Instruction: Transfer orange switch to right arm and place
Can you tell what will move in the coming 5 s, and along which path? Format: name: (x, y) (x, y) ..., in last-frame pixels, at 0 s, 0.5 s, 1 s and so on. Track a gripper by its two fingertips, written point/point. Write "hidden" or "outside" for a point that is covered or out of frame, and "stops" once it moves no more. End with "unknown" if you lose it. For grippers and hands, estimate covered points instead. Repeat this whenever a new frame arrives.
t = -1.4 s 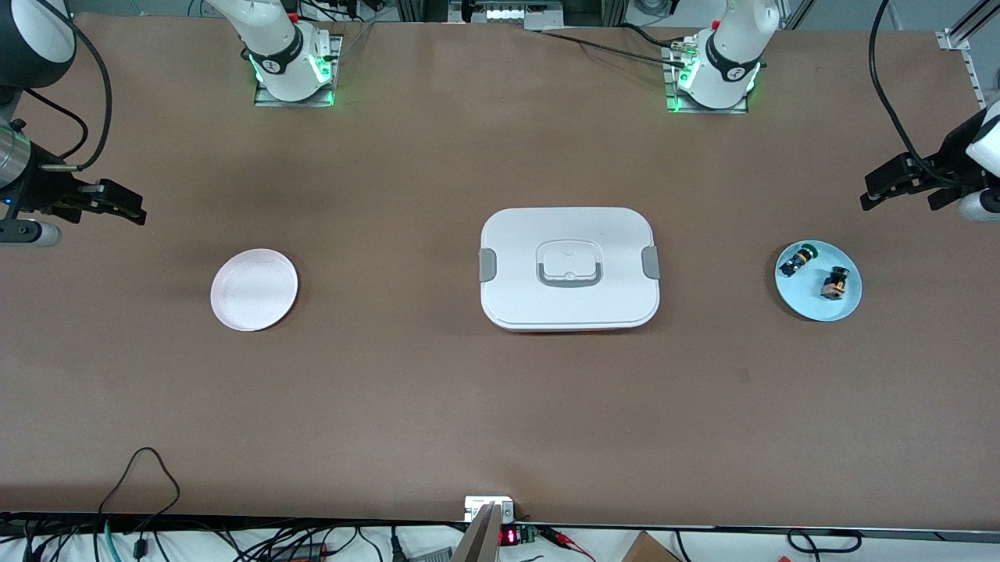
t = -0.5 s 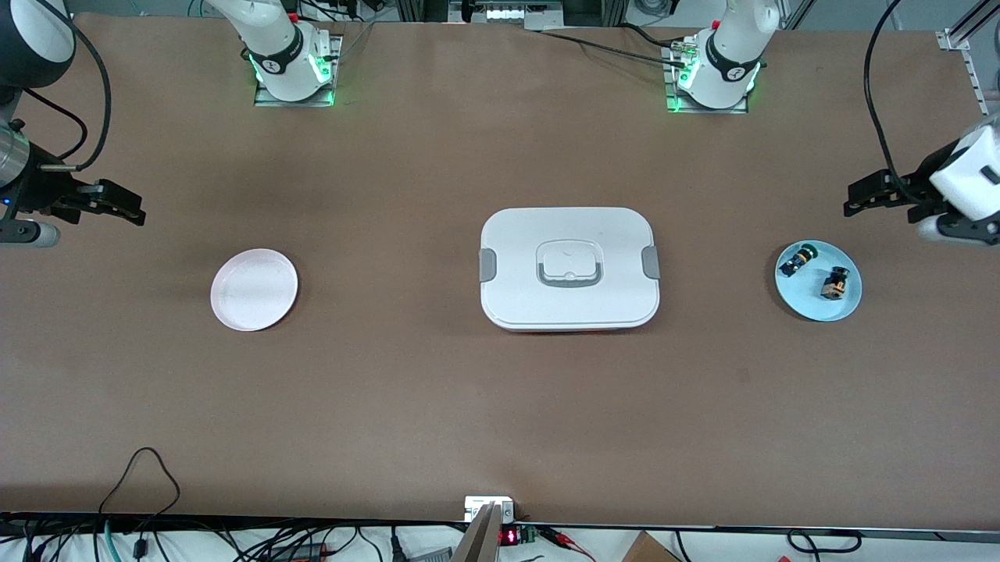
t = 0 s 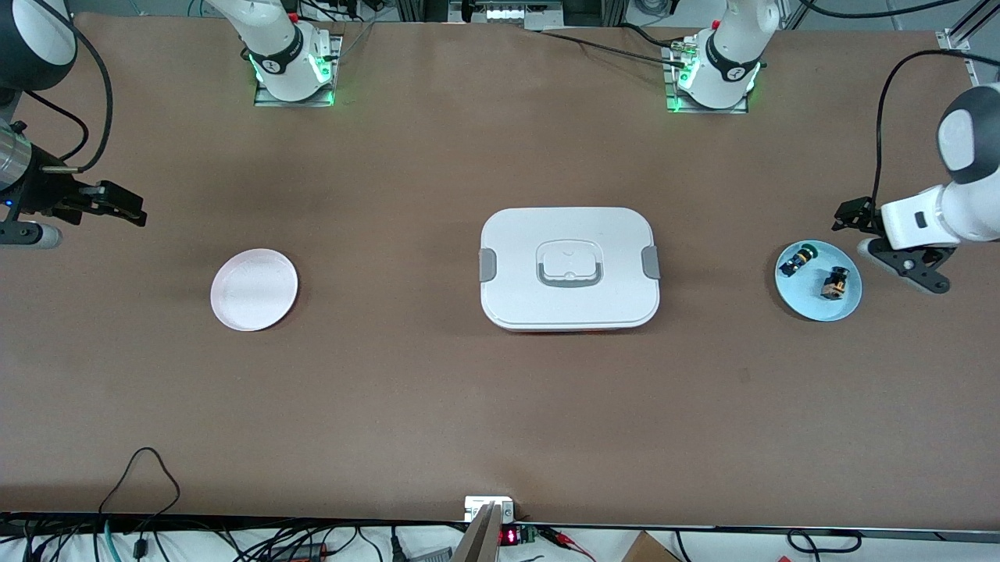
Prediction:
orange and black switch: (834, 283) (834, 283) (834, 283) (834, 283) (834, 283) (834, 283) (834, 283) (799, 283) (730, 268) (632, 247) (551, 232)
robot's left gripper: (837, 226)/(880, 253) (844, 239)/(860, 281) (853, 258)/(847, 297) (853, 261)/(845, 299) (846, 263)/(838, 300) (840, 266)/(833, 301) (838, 272)/(832, 300) (806, 274)/(805, 302) (730, 257)/(731, 290) (632, 226)/(631, 267) (544, 209)/(545, 255)
robot's right gripper: (81, 219)/(141, 221) (87, 223)/(146, 224) (98, 226)/(156, 226) (113, 226)/(171, 224) (149, 219)/(201, 215) (262, 206)/(299, 191) (346, 207)/(357, 190) (407, 232)/(409, 214) (465, 230)/(465, 210) (504, 232)/(506, 215) (506, 241)/(507, 228)

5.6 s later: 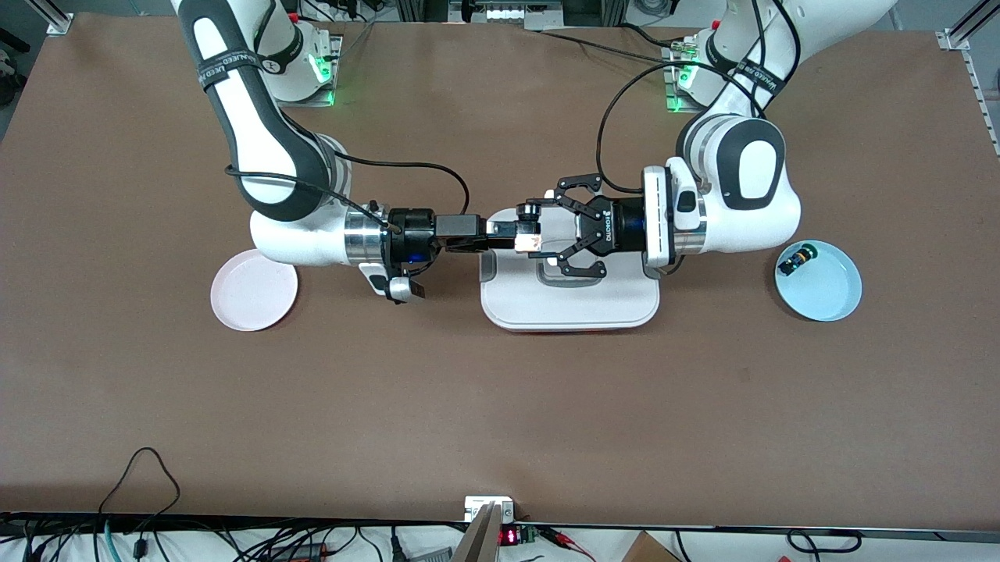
orange and black switch: (528, 228) (527, 226) (527, 226) (517, 226) (516, 227) (510, 230) (484, 242) (456, 253) (384, 261) (311, 268) (258, 276)
robot's left gripper: (526, 207)/(528, 253) (523, 204)/(526, 251) (523, 204)/(525, 251) (513, 205)/(517, 251) (514, 207)/(518, 253) (514, 205)/(521, 261) (575, 245)/(590, 306) (698, 307)/(726, 360) (800, 328)/(838, 371) (841, 323)/(886, 360) (863, 293)/(913, 323)
robot's right gripper: (514, 240)/(516, 229) (514, 240)/(515, 229) (515, 239)/(516, 227) (522, 238)/(523, 229) (525, 239)/(526, 234) (525, 241)/(526, 234) (521, 249)/(522, 239) (460, 267)/(463, 256) (393, 271)/(400, 259) (318, 268)/(325, 253) (256, 287)/(260, 270)

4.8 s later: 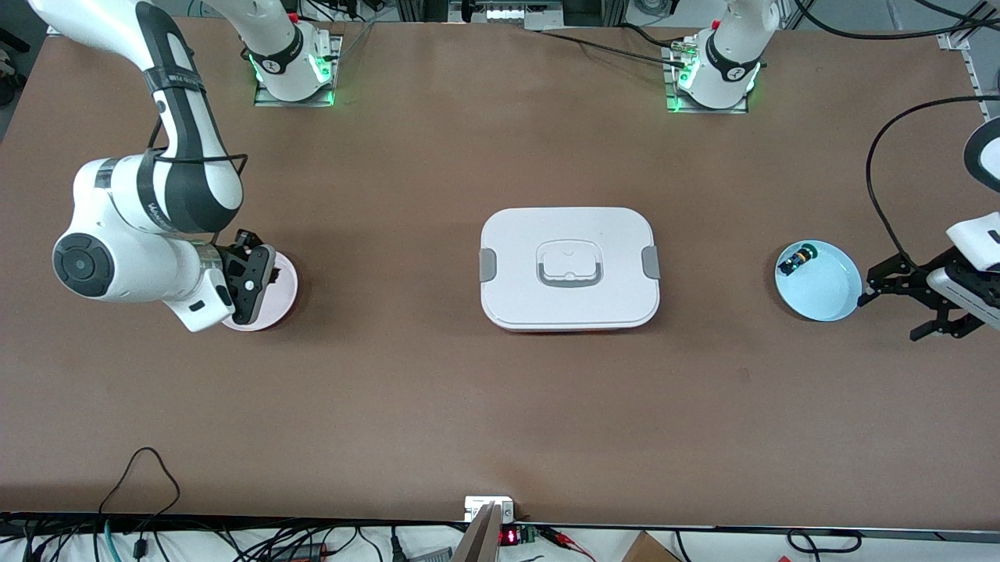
robot's left gripper: (860, 305)/(909, 336) (868, 258)/(924, 277) (858, 225)/(918, 225) (863, 212)/(926, 206) (864, 215)/(930, 208) (855, 215)/(917, 209) stops
robot's right gripper: (264, 280)/(269, 264) (252, 292)/(254, 277) (255, 298)/(256, 283) (259, 295)/(260, 280) (232, 316)/(246, 277) (197, 309)/(232, 272) (186, 258)/(233, 242) (84, 228)/(147, 223) (68, 227)/(131, 230) (69, 238)/(130, 241) (67, 228)/(128, 231)

